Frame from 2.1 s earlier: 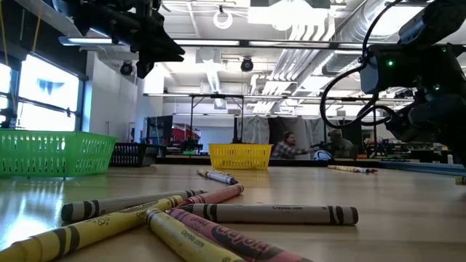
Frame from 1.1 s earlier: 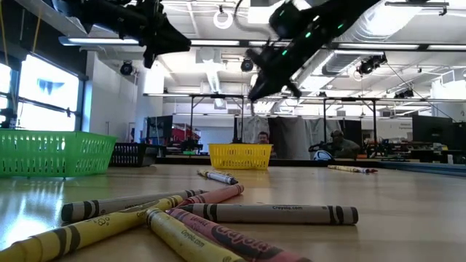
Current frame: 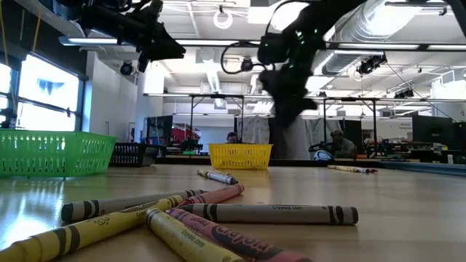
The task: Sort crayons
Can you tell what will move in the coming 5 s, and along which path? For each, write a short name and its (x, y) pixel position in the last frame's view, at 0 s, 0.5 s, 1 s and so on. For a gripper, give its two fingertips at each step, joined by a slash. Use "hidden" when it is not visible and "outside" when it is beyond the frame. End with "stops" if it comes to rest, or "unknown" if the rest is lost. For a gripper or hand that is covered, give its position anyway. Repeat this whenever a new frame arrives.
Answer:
robot's left gripper: (184, 56)/(186, 53) (183, 57)/(185, 53) (184, 54)/(186, 50) (188, 44)/(188, 38) (190, 40)/(190, 34) (190, 43)/(191, 37) (190, 43)/(191, 38) (190, 43)/(190, 38) (190, 44)/(191, 39) stops
robot's right gripper: (275, 127)/(282, 130) (402, 122)/(410, 124) outside outside outside outside outside outside outside outside (358, 93)/(359, 94)

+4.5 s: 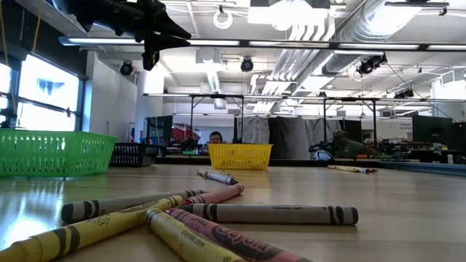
dark gray crayon: hidden hidden hidden (245, 39) (228, 39) (214, 36) (216, 36) (213, 44) (141, 120) (132, 130) hidden
robot's left gripper: (190, 44)/(191, 39) (191, 46)/(191, 42) (201, 39)/(202, 34) (219, 32)/(219, 25) (219, 34)/(220, 19) (218, 36)/(219, 22) (217, 34)/(217, 30) (215, 39)/(215, 39) (149, 115)/(149, 114) (132, 122)/(134, 122) (146, 118)/(148, 116)
robot's right gripper: outside (358, 93)/(359, 94) (280, 40)/(281, 41) (245, 42)/(245, 43) (227, 41)/(228, 42) (214, 38)/(214, 38) (213, 37)/(214, 38) (212, 38)/(218, 45) (230, 57)/(238, 65) (236, 65)/(244, 72) (280, 98)/(289, 102)

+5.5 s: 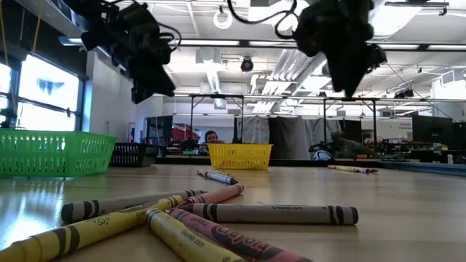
yellow crayon: hidden hidden hidden hidden hidden hidden (332, 79) (274, 36) (248, 20) (239, 20) (238, 28)
robot's left gripper: (174, 94)/(174, 90) (178, 74)/(178, 68) (162, 55)/(159, 46) (166, 37)/(163, 27) (171, 40)/(169, 31) (186, 52)/(185, 45) (217, 7)/outside outside (230, 5)/outside (243, 30)/(244, 8) (246, 31)/(247, 14)
robot's right gripper: (337, 93)/(346, 98) (393, 70)/(407, 77) outside outside outside outside (363, 118)/(364, 118) (267, 30)/(267, 30) (245, 19)/(246, 19) (233, 20)/(233, 20) (238, 26)/(239, 26)

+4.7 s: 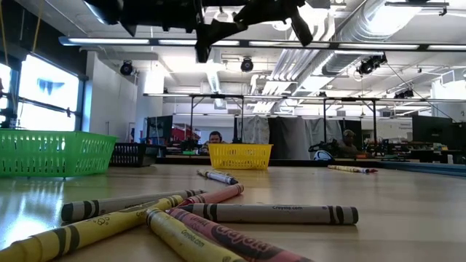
yellow crayon: (237, 22) (238, 31) (238, 41) (232, 75) (235, 120) hidden hidden hidden hidden hidden hidden
robot's left gripper: (248, 27)/(248, 6) (245, 32)/(246, 20) (244, 33)/(244, 32) (235, 73)/(235, 73) (237, 122)/(239, 120) (251, 94)/(254, 87) (246, 41)/(243, 32) (225, 36)/(221, 24) (220, 16)/(215, 1) (217, 8)/outside (221, 0)/outside
robot's right gripper: (236, 24)/(237, 24) (238, 26)/(238, 26) (238, 29)/(241, 34) (266, 21)/(273, 30) (283, 34)/(289, 41) (317, 60)/(325, 66) (387, 78)/(403, 89) outside outside stops

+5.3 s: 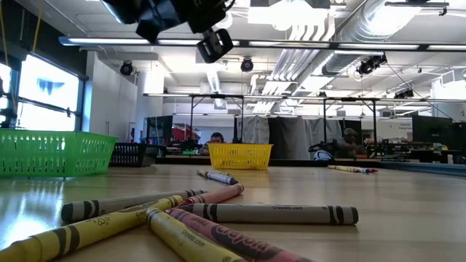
dark gray crayon: hidden hidden hidden (305, 31) (281, 27) (268, 26) (255, 38) (225, 68) (194, 97) (158, 119) (129, 136)
robot's left gripper: outside outside (262, 10)/outside (266, 33)/(269, 18) (266, 42)/(271, 27) (266, 45)/(270, 32) (268, 39)/(269, 36) (266, 41)/(266, 41) (166, 111)/(166, 111) (125, 134)/(126, 134) (123, 135)/(127, 136)
robot's right gripper: outside (375, 75)/(375, 76) (337, 52)/(338, 52) (305, 32)/(306, 32) (280, 20)/(280, 21) (265, 25)/(266, 25) (265, 26)/(266, 26) (272, 36)/(276, 41) (292, 42)/(298, 48) (293, 44)/(299, 50) (302, 52)/(308, 56)

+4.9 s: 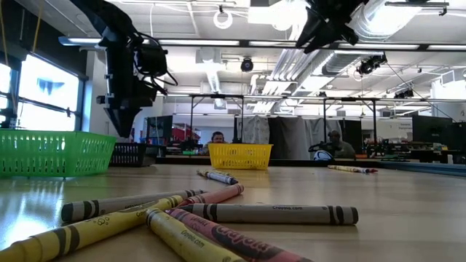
yellow crayon: (337, 167) (337, 167) (337, 167) (337, 167) (337, 167) (338, 168) (338, 168) (338, 168) (319, 152) (288, 135) (258, 126)
robot's left gripper: (123, 135)/(126, 136) (174, 104)/(177, 101) (205, 68)/(208, 64) (201, 67)/(204, 63) (201, 63)/(204, 59) (201, 62)/(204, 58) (201, 63)/(204, 59) (201, 63)/(204, 59) (187, 72)/(189, 68) (164, 88)/(166, 85) (172, 86)/(174, 83)
robot's right gripper: (298, 48)/(303, 53) (350, 94)/(357, 94) (342, 134)/(351, 138) (328, 128)/(336, 129) (336, 149)/(344, 148) (336, 164)/(344, 163) (332, 170)/(340, 170) (333, 172)/(335, 172) (324, 160)/(324, 160) (260, 97)/(260, 97) (250, 116)/(250, 116)

